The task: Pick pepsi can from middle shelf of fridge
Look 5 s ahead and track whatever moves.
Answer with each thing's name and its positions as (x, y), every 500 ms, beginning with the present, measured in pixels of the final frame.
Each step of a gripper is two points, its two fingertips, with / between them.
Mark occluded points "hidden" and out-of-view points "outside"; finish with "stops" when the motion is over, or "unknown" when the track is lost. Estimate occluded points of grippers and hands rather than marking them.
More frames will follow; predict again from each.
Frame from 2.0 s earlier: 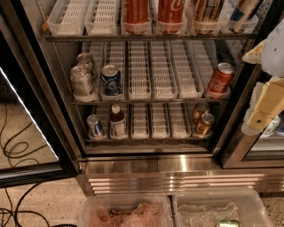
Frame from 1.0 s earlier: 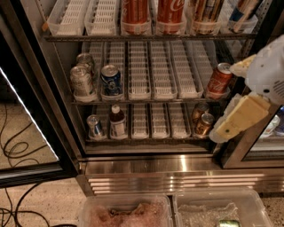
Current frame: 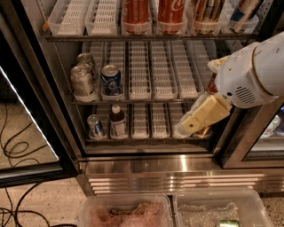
robot gripper: (175, 132)/(208, 64) (155, 142)/(187, 79) (106, 168)/(148, 112) (104, 162)/(148, 106) (103, 155)/(152, 105) (102, 148)/(158, 106) (110, 130)/(170, 93) (104, 126)/(163, 87) (98, 123)/(155, 82) (94, 119)/(148, 77) (91, 115)/(140, 73)

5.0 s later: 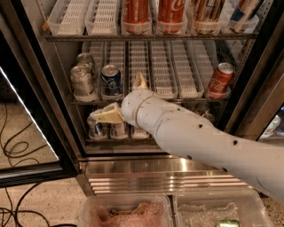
blue pepsi can: (112, 81) (112, 81) (112, 81) (112, 81) (112, 81) (112, 81) (112, 81) (113, 80) (113, 80) (112, 79) (112, 75)
robot gripper: (91, 115)/(140, 73) (84, 109)/(130, 68) (84, 110)/(130, 69) (89, 105)/(133, 67) (92, 101)/(135, 64) (93, 96)/(133, 61) (93, 91)/(128, 61) (97, 86)/(123, 64) (98, 84)/(120, 66) (98, 83)/(119, 65) (97, 80)/(118, 60)

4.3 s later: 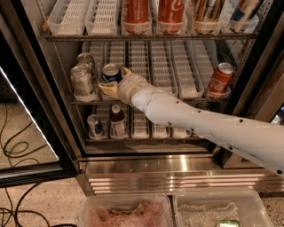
blue pepsi can: (112, 80) (112, 76) (112, 72) (112, 70) (107, 86) (103, 109) (97, 125) (78, 145) (51, 179) (41, 200) (47, 197)
robot gripper: (98, 84)/(119, 67) (97, 81)/(118, 62) (97, 77)/(118, 56) (97, 76)/(118, 53) (91, 92)/(114, 67) (85, 116)/(109, 88) (78, 133)/(103, 103) (56, 155)/(84, 122) (22, 190)/(57, 154) (9, 211)/(46, 175) (17, 208)/(54, 172)

